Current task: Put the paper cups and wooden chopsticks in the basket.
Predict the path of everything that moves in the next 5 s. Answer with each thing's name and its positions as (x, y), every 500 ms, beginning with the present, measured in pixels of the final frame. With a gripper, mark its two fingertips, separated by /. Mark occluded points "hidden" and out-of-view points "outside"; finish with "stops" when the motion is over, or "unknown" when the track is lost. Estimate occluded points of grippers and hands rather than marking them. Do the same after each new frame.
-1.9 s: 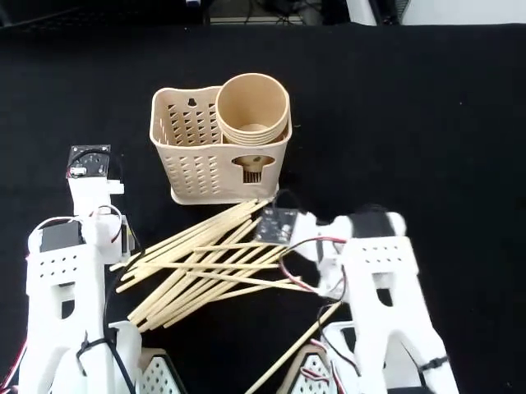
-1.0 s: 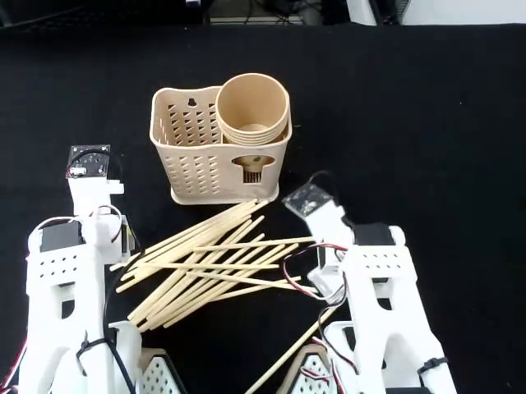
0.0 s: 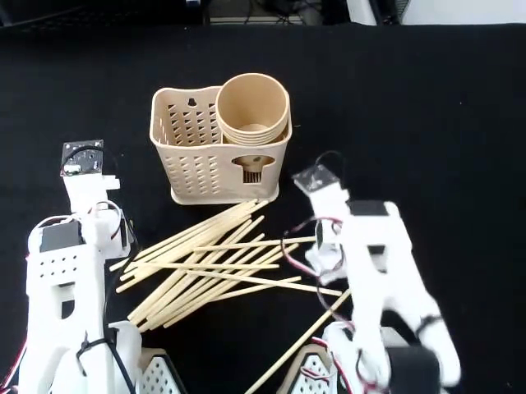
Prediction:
wooden chopstick: (291, 351) (279, 364) (280, 362) (279, 363) (281, 362) (269, 351) (257, 338) (257, 326) (256, 314) (260, 314) (250, 299)
wooden chopstick: (264, 282) (264, 282) (264, 282) (264, 282) (257, 293) (244, 299) (232, 302) (229, 298) (225, 293) stops
left gripper: (121, 248)/(112, 248) (121, 248)/(112, 248) (121, 248)/(112, 248) (121, 248)/(112, 248) (121, 248)/(112, 248) (127, 252)/(118, 252) (134, 256)/(125, 256) (132, 257)/(123, 257) (131, 258)/(122, 258) (130, 258)/(121, 258) (126, 258)/(117, 258)
right gripper: (333, 267)/(357, 252) (344, 300)/(365, 278) (343, 299)/(366, 281) (341, 301)/(364, 283) (325, 295)/(346, 274) (308, 286)/(329, 264) (294, 278)/(314, 257) (284, 281)/(302, 259) (274, 282)/(291, 259) (271, 288)/(285, 265) (260, 293)/(274, 273)

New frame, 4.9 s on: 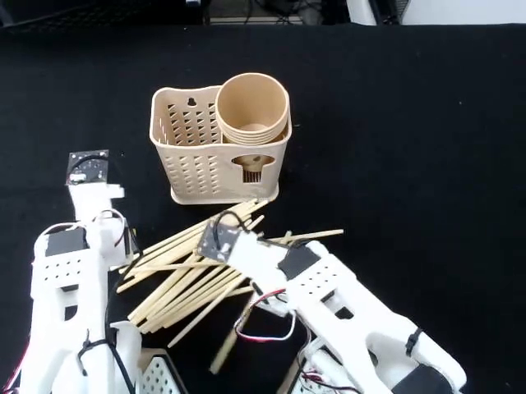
wooden chopstick: (251, 301) (245, 291) (241, 283) (241, 283) (243, 284) (248, 284) (248, 284) (249, 284) (250, 285) (252, 288) (263, 285)
wooden chopstick: (224, 295) (225, 294) (225, 293) (225, 293) (228, 296) (231, 299) (231, 299) (233, 299) (239, 301) (242, 299) (249, 287)
wooden chopstick: (202, 264) (201, 261) (200, 258) (200, 258) (198, 259) (194, 262) (191, 264) (191, 264) (191, 265) (192, 266) (193, 260)
wooden chopstick: (228, 284) (228, 283) (227, 282) (227, 282) (228, 283) (228, 284) (228, 284) (229, 284) (231, 284) (227, 283) (214, 274)
wooden chopstick: (215, 286) (215, 286) (215, 286) (215, 286) (215, 286) (215, 286) (215, 286) (215, 286) (215, 286) (212, 284) (201, 273)
right gripper: (261, 295)/(275, 275) (256, 284)/(271, 264) (252, 275)/(268, 254) (251, 268)/(271, 250) (248, 268)/(271, 251) (243, 273)/(267, 256) (244, 275)/(266, 254) (254, 289)/(268, 264) (265, 301)/(275, 274) (269, 295)/(279, 270) (282, 282)/(291, 257)

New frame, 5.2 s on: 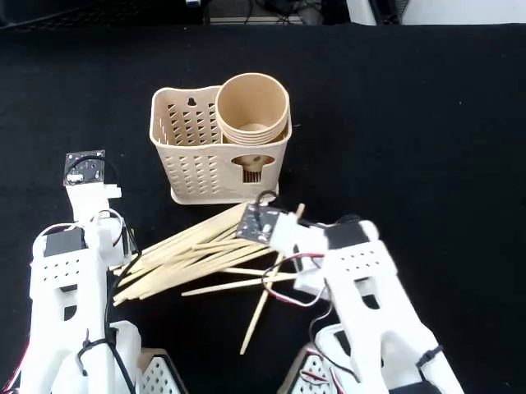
wooden chopstick: (272, 279) (286, 258) (260, 248) (259, 249) (259, 250) (264, 250) (287, 261) (292, 266) (293, 267) (293, 271) (302, 282)
wooden chopstick: (267, 236) (269, 229) (273, 222) (273, 222) (273, 221) (273, 220) (277, 219) stops
wooden chopstick: (256, 282) (275, 254) (282, 247) (283, 249) (283, 249) (278, 236) (300, 241) (299, 243) (297, 242) (297, 241) (273, 254)
wooden chopstick: (193, 254) (199, 248) (205, 240) (205, 241) (205, 243) (202, 246) (205, 245) (205, 245) (205, 245) (205, 237) (206, 240)
wooden chopstick: (208, 268) (205, 252) (207, 258) (207, 257) (207, 256) (208, 255) (216, 265) (230, 262) (233, 261) (229, 265) (236, 267)
wooden chopstick: (196, 265) (193, 259) (201, 250) (201, 251) (201, 252) (201, 252) (207, 258) (207, 258) (207, 258) (207, 258) (201, 252)
left gripper: (124, 258)/(115, 258) (124, 258)/(115, 258) (124, 258)/(115, 258) (124, 258)/(115, 258) (122, 258)/(113, 258) (112, 258)/(103, 259) stops
right gripper: (292, 273)/(301, 249) (312, 252)/(324, 231) (327, 248)/(339, 225) (303, 250)/(317, 227) (279, 253)/(295, 230) (259, 258)/(275, 236) (277, 258)/(291, 236) (283, 262)/(292, 240) (271, 267)/(279, 244) (266, 267)/(273, 247) (265, 266)/(270, 252)

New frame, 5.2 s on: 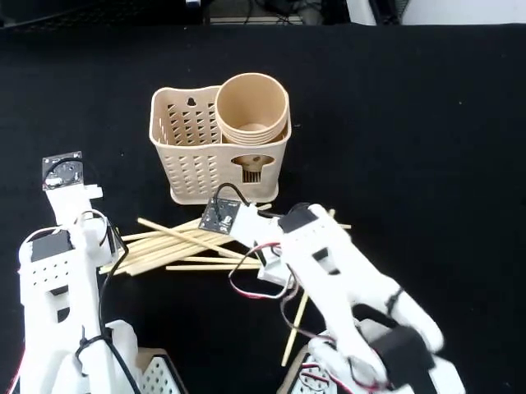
wooden chopstick: (308, 288) (308, 290) (300, 289) (304, 292) (321, 299) (323, 304) (332, 321) stops
wooden chopstick: (256, 262) (251, 251) (251, 255) (253, 271) (256, 289) (255, 292) stops
wooden chopstick: (207, 245) (210, 233) (214, 235) (212, 243) (206, 249) (208, 253) (216, 262) (229, 244) (243, 248) (258, 251) (258, 252)
wooden chopstick: (241, 267) (232, 248) (226, 246) (222, 259) (219, 274) (220, 275) (226, 273) (240, 251) (252, 257) (265, 262) (265, 262)
wooden chopstick: (197, 249) (194, 236) (193, 234) (193, 236) (193, 236) (193, 236) (194, 237) (196, 239) (200, 241) stops
bundle of wooden chopsticks: (180, 240) (179, 231) stops
right gripper: (265, 267)/(270, 255) (260, 253)/(265, 243) (259, 255)/(264, 244) (254, 271)/(260, 254) (244, 286)/(252, 263) (244, 286)/(252, 265) (253, 274)/(260, 258) (269, 252)/(277, 234) (278, 255)/(288, 234) (288, 259)/(298, 235) (269, 263)/(280, 239)

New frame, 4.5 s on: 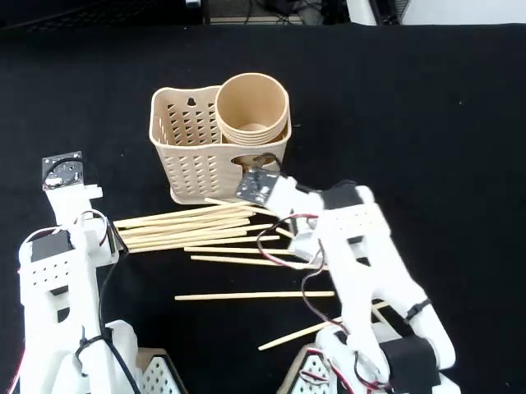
wooden chopstick: (258, 251) (258, 252) (258, 253) (259, 256) (260, 256) (250, 240) (238, 220) (219, 186) (178, 97) (174, 71) (175, 89)
wooden chopstick: (265, 262) (265, 262) (265, 262) (265, 262) (265, 262) (255, 245) (242, 224) (223, 190) (181, 101) (177, 76) (179, 93)
wooden chopstick: (204, 243) (203, 243) (202, 245) (199, 242) (198, 241) (197, 247) (196, 254) (195, 259) stops
right gripper: (288, 259)/(298, 235) (269, 263)/(280, 239) (256, 265)/(267, 242) (258, 262)/(264, 248) (258, 261)/(262, 252) (252, 247)/(257, 239) (245, 229)/(251, 222) (227, 195)/(234, 187) (167, 95)/(175, 85) (161, 47)/(172, 42) (231, 82)/(245, 78)

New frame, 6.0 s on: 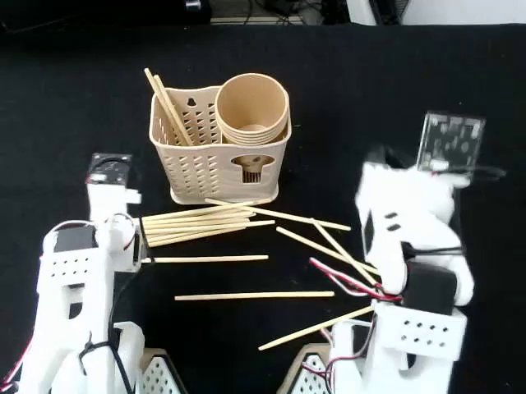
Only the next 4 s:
wooden chopstick: (333, 323) (333, 323) (333, 323) (333, 323) (333, 323) (333, 323) (326, 327) (321, 330) (321, 330)
left gripper: (134, 261)/(125, 261) (163, 270)/(155, 268) (193, 280)/(186, 276) (210, 286)/(204, 280) stops
right gripper: (372, 154)/(391, 150) (382, 203)/(404, 198) (392, 252)/(417, 246) (394, 287)/(419, 278) (386, 302)/(407, 286) (380, 307)/(399, 289) (375, 309)/(397, 292) (368, 300)/(390, 282) (358, 280)/(378, 261)

